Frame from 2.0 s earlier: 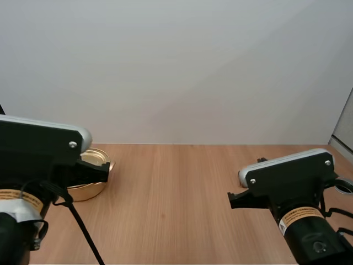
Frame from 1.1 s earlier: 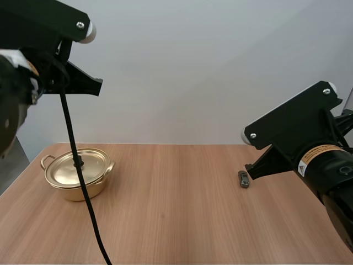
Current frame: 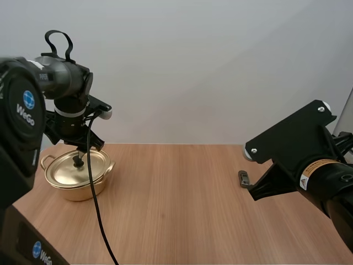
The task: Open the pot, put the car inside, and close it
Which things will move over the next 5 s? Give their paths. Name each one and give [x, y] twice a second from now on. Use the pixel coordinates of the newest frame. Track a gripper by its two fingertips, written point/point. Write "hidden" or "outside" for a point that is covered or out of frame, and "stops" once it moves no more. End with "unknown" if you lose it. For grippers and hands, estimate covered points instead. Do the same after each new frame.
gold pot lid with black knob: [77, 167] [77, 167] [77, 167] [77, 167] [79, 168] [77, 93] hidden hidden hidden hidden hidden
left gripper: [70, 153]/[82, 157] [67, 149]/[89, 154] [69, 155]/[86, 160] [70, 161]/[82, 166] [77, 165]/[83, 167] [74, 91]/[81, 93] outside outside outside outside outside
right gripper: [277, 155]/[281, 151] [277, 158]/[281, 155] [277, 158]/[282, 155] [278, 160]/[282, 157] [279, 161]/[283, 157] [275, 160]/[280, 156] [259, 140]/[264, 137] [254, 140]/[263, 136] [244, 162]/[262, 158] [238, 174]/[258, 172] [238, 179]/[255, 177]

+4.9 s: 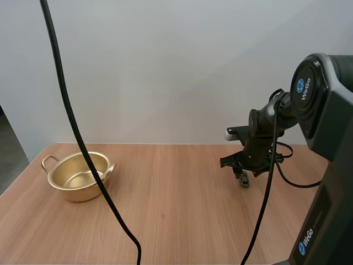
gold pot lid with black knob: hidden hidden hidden hidden hidden hidden hidden hidden [67, 17] [92, 91] [87, 120]
dark gray toy car: [244, 179] [247, 179] [244, 160] [181, 124] [121, 127] [83, 156] [83, 177] [84, 182] [84, 182] [84, 182] hidden
left gripper: outside outside outside outside outside outside outside outside outside [87, 89]/[95, 91] [83, 118]/[90, 119]
right gripper: [237, 178]/[256, 177] [243, 181]/[252, 180] [240, 161]/[249, 161] [179, 127]/[185, 123] [120, 130]/[125, 124] [81, 160]/[86, 153] [74, 170]/[85, 157] [95, 144]/[107, 132] [164, 104]/[180, 96] [224, 86]/[243, 81] [227, 83]/[247, 78]

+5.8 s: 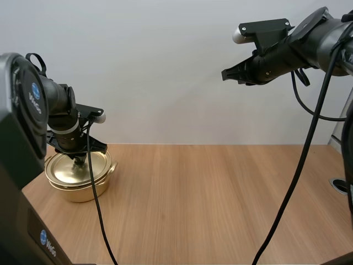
left gripper: [76, 163]/[83, 165] [65, 147]/[95, 149] [62, 125]/[95, 126] [57, 136]/[90, 136] [76, 143]/[92, 146] [76, 175]/[82, 176] [87, 184]/[93, 184] [83, 183]/[88, 183] [82, 186]/[88, 185] [83, 177]/[89, 176] [85, 167]/[90, 167]
right gripper: [232, 78]/[253, 73] [232, 78]/[253, 73] [234, 107]/[255, 102] [252, 133]/[273, 129] [272, 119]/[286, 117] [270, 135]/[275, 134] [274, 134]/[280, 133] [266, 131]/[271, 131] [264, 127]/[270, 126] stops

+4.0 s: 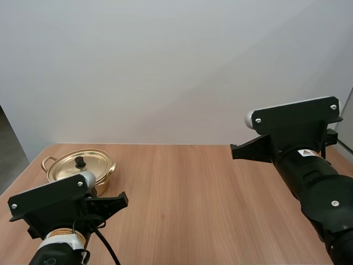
left gripper: [82, 186]/[88, 185] [83, 177]/[89, 176] [85, 167]/[90, 167] [85, 166]/[90, 166] [85, 166]/[90, 166] [85, 166]/[90, 166] [85, 166]/[90, 166] [87, 176]/[92, 176] [88, 186]/[94, 186] [94, 185]/[100, 185] [94, 185]/[100, 185]
right gripper: [264, 127]/[270, 126] [263, 127]/[268, 127] [262, 128]/[267, 127] [266, 152]/[271, 151] [267, 154]/[272, 154] [262, 161]/[267, 161] [250, 185]/[256, 184] [254, 186]/[259, 186] [257, 187]/[263, 187] stops

